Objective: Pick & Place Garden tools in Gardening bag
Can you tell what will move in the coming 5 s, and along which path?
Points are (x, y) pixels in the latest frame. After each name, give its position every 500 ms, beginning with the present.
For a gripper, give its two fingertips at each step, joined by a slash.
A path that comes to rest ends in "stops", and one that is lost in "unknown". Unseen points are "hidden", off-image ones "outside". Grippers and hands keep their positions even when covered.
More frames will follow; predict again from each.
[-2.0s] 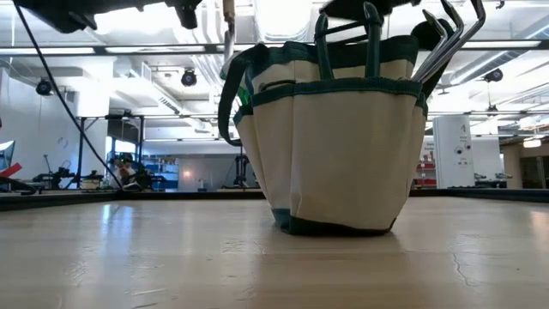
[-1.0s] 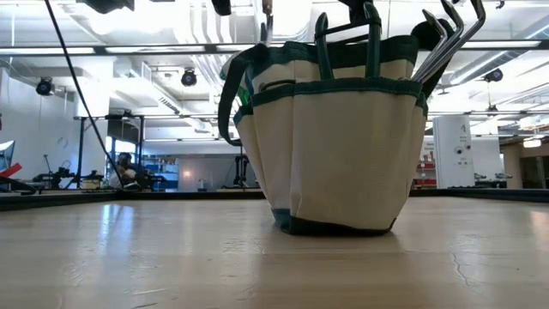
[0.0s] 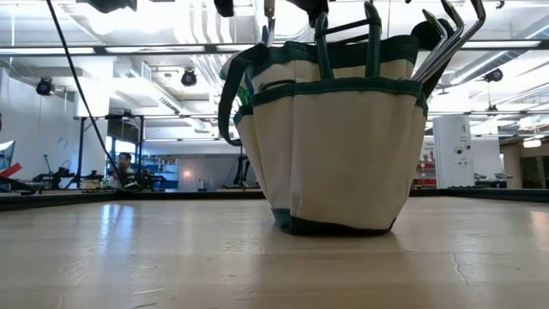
wooden-handled garden trowel: (269, 19) (269, 19) (271, 20) (290, 22) (343, 10) (401, 6) (413, 17) (407, 29) (398, 39) (397, 45) (401, 55)
robot's left gripper: outside outside outside outside (247, 4)/outside (225, 27)/(225, 14) (212, 31)/(214, 19) (212, 29)/(214, 17) (212, 27)/(215, 15) (211, 11)/(215, 2) (210, 9)/(217, 2)
robot's right gripper: outside outside outside outside/(271, 3) outside outside outside (374, 14)/(373, 19) (371, 10)/(370, 16) (370, 15)/(370, 21) (376, 26)/(376, 32)

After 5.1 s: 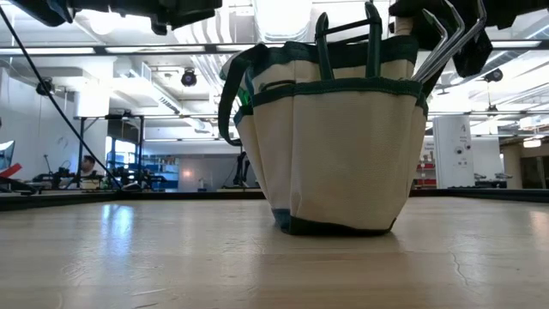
wooden-handled garden trowel: (401, 57) (392, 59) (386, 73) (388, 94) (394, 106) (398, 110) stops
robot's left gripper: (211, 12)/(217, 5) (212, 17)/(220, 10) (212, 18)/(220, 10) (212, 18)/(220, 10) (212, 18)/(220, 10) (212, 18)/(220, 10) (215, 13)/(221, 4) (217, 17)/(221, 7) (211, 26)/(208, 17) (190, 55)/(190, 55) (169, 58)/(169, 58)
robot's right gripper: (374, 29)/(374, 36) (364, 50)/(365, 55) (356, 70)/(357, 74) (362, 89)/(363, 93) (357, 74)/(361, 89) (357, 71)/(360, 85) (361, 21)/(362, 38) outside (431, 13)/(431, 13) (455, 28)/(455, 28) outside

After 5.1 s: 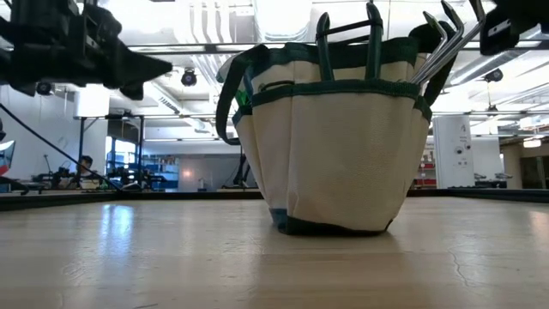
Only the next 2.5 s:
robot's left gripper: (170, 65)/(169, 64) (169, 95)/(169, 94) (168, 105)/(168, 105) stops
robot's right gripper: (470, 6)/(470, 6) (450, 53)/(449, 53) (412, 85)/(412, 85) (411, 91)/(411, 91) (411, 93)/(411, 93) (410, 98)/(410, 98)

